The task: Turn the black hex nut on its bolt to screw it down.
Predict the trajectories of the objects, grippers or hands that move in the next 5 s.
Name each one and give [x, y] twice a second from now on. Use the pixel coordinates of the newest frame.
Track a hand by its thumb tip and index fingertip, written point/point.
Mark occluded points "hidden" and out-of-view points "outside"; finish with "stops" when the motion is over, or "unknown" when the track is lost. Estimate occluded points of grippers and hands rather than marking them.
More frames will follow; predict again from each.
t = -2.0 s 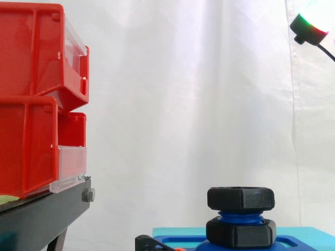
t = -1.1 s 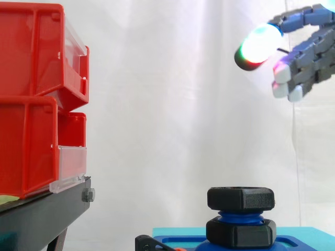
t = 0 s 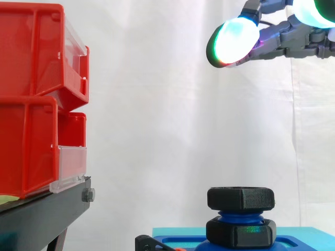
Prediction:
five-fingered robot hand with glowing fingertips: [301, 13]/[226, 59] [259, 50]/[195, 100] [235, 100]/[174, 142] [239, 149]/[172, 188] [250, 167]/[187, 205] [253, 167]/[199, 211] [254, 172]/[199, 209] [255, 170]/[197, 204] [248, 150]/[190, 193] [241, 131]/[183, 181] [243, 143]/[175, 200]

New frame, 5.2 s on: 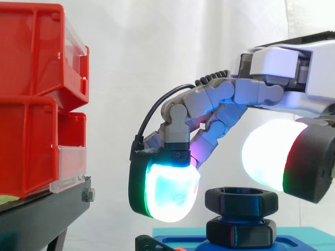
five-fingered robot hand with glowing fingertips: [247, 156]/[172, 215] [262, 173]/[199, 232] [262, 172]/[205, 226] [255, 166]/[199, 211] [252, 157]/[197, 197] [251, 127]/[188, 176] [264, 109]/[167, 175] [290, 142]/[179, 214] [293, 176]/[201, 235] [285, 174]/[213, 225] [273, 166]/[203, 210]

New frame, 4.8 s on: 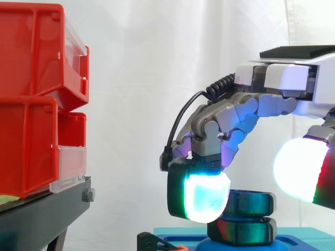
five-fingered robot hand with glowing fingertips: [278, 169]/[207, 216] [264, 161]/[197, 200] [268, 142]/[192, 191] [271, 123]/[188, 182] [274, 105]/[183, 173] [284, 137]/[183, 197] [276, 171]/[180, 214] [270, 178]/[184, 218] [268, 179]/[196, 215] [265, 176]/[197, 207] [260, 155]/[195, 187]

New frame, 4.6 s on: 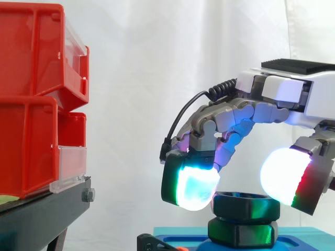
five-fingered robot hand with glowing fingertips: [265, 176]/[197, 205] [259, 150]/[195, 182] [258, 130]/[192, 169] [272, 137]/[181, 191] [295, 196]/[202, 242] [282, 189]/[215, 227] [275, 180]/[210, 212] [272, 174]/[202, 201] [272, 160]/[198, 189] [269, 125]/[193, 164] [278, 123]/[191, 174]

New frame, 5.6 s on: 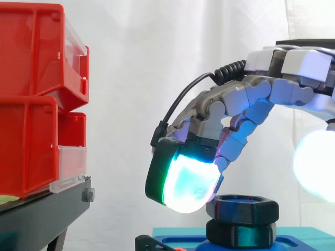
five-fingered robot hand with glowing fingertips: [298, 164]/[188, 207] [301, 174]/[190, 214] [301, 171]/[187, 212] [299, 185]/[184, 221] [299, 214]/[185, 240] [295, 224]/[187, 247] [287, 206]/[190, 238] [279, 188]/[193, 229] [273, 193]/[196, 232] [270, 212]/[199, 241] [265, 223]/[198, 242]

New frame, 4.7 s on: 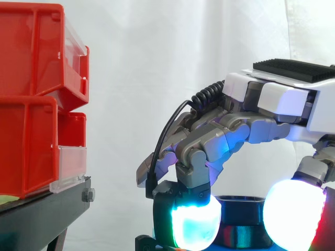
five-fingered robot hand with glowing fingertips: [269, 220]/[200, 245] [262, 225]/[197, 241] [256, 231]/[195, 237] [253, 234]/[195, 235] [251, 235]/[195, 230] [249, 234]/[195, 227] [248, 223]/[192, 216] [245, 165]/[173, 164] [284, 132]/[205, 145] [326, 69]/[268, 90] [334, 69]/[318, 90]

